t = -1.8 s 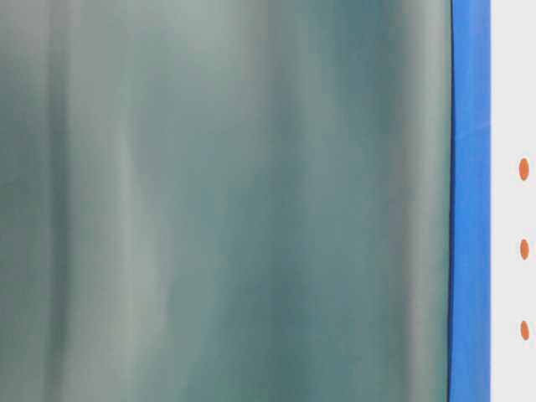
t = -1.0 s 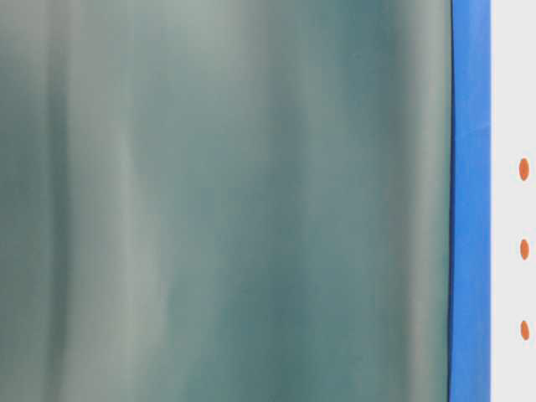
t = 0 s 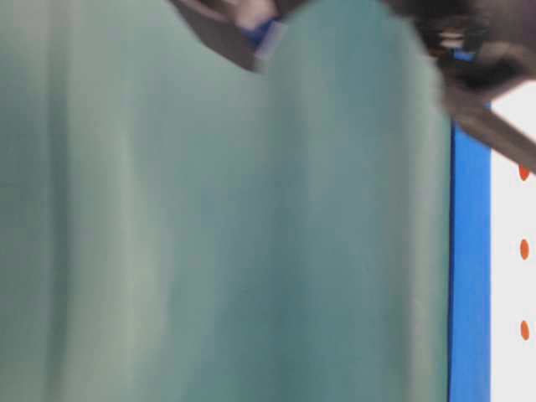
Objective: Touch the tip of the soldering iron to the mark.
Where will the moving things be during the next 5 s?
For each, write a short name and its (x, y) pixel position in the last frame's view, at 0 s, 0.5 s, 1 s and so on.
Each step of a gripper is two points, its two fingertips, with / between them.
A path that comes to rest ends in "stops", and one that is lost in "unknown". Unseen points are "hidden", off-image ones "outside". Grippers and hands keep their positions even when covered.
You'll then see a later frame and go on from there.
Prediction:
red-handled soldering iron: hidden hidden hidden hidden (358, 247) (369, 242) (364, 234) (346, 221) (347, 200) (377, 169) (391, 154)
black robot gripper: outside outside outside outside (392, 187)/(389, 196) (404, 181)/(398, 190) (390, 182)/(383, 189) (361, 183)/(356, 189) (359, 167)/(353, 172) (386, 135)/(380, 141) (399, 119)/(392, 125)

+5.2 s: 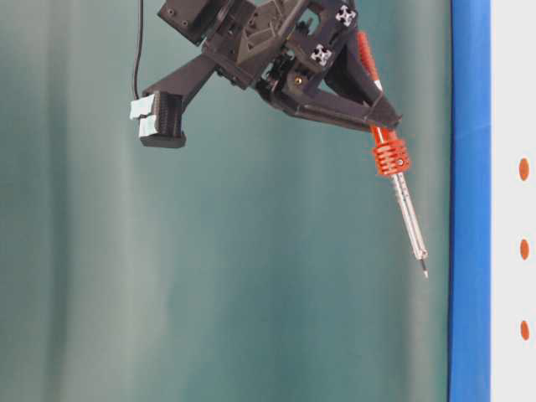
red-handled soldering iron: (391, 155) (389, 157) (413, 168) (470, 199) (484, 202) (484, 202) (484, 202) (429, 197) (372, 192) (351, 183) (353, 154)
black robot gripper: (399, 120)/(392, 126) (396, 123)/(389, 129) (420, 132)/(413, 138) (480, 165)/(471, 170) (494, 166)/(485, 172) (494, 166)/(485, 172) (494, 166)/(485, 172) (439, 161)/(431, 167) (383, 155)/(376, 162) (361, 146)/(355, 153) (363, 117)/(357, 124)

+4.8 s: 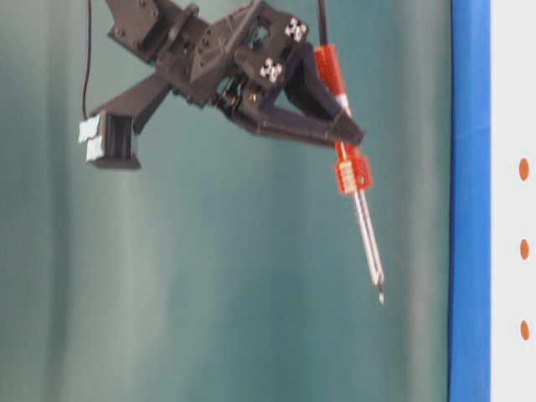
red-handled soldering iron: (353, 171) (353, 126) (353, 99) (354, 100) (375, 104) (422, 109) (469, 114) (488, 116) (488, 116) (488, 116) (418, 118)
black robot gripper: (363, 135)/(357, 142) (363, 88)/(357, 95) (363, 60)/(358, 67) (364, 62)/(359, 68) (385, 66)/(379, 72) (433, 71)/(425, 77) (481, 77)/(472, 83) (500, 79)/(491, 85) (500, 79)/(491, 85) (500, 79)/(491, 85) (428, 81)/(420, 87)

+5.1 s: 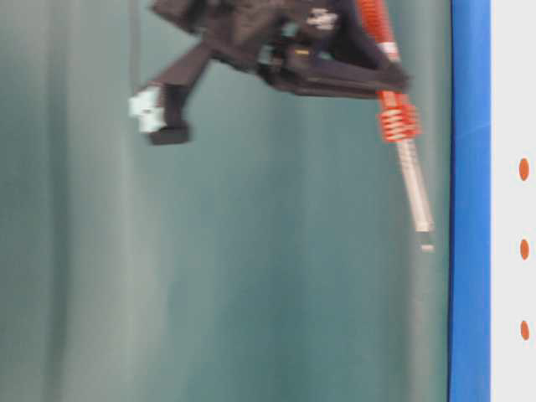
red-handled soldering iron: (399, 119) (366, 113) (357, 77) (359, 38) (360, 38) (361, 38) (402, 39) (439, 40) (476, 41) (486, 41) (487, 40)
black robot gripper: (409, 81)/(401, 87) (375, 75)/(369, 82) (366, 36)/(360, 43) (367, 0)/(361, 3) (368, 0)/(362, 3) (368, 0)/(363, 3) (410, 0)/(403, 4) (448, 1)/(441, 6) (486, 2)/(478, 7) (496, 1)/(487, 7) (497, 1)/(488, 7)

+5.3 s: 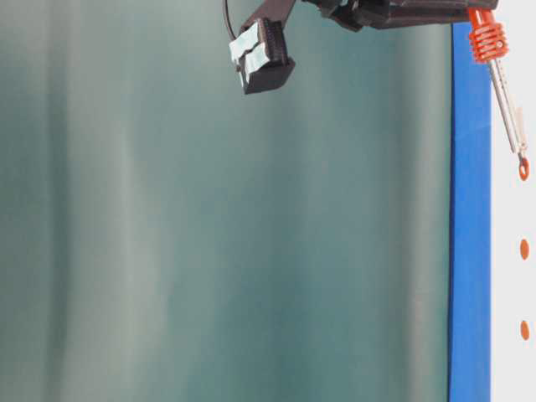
red-handled soldering iron: (487, 40) (399, 45) (332, 52) (334, 33) (354, 21) (394, 66) (425, 184) hidden hidden hidden hidden
black robot gripper: (497, 1)/(489, 7) (413, 5)/(405, 11) (348, 9)/(342, 16) (346, 11)/(340, 18) outside (446, 0)/(436, 8) (462, 109)/(451, 121) outside outside outside outside

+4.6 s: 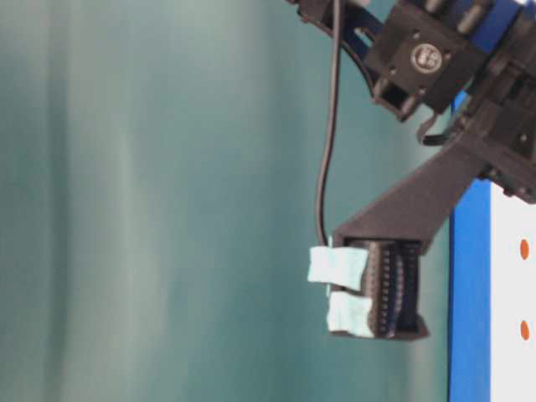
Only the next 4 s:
black robot gripper: outside outside outside (519, 225)/(488, 224) (463, 215)/(441, 215) (370, 148)/(363, 151) (296, 68)/(289, 72) outside outside

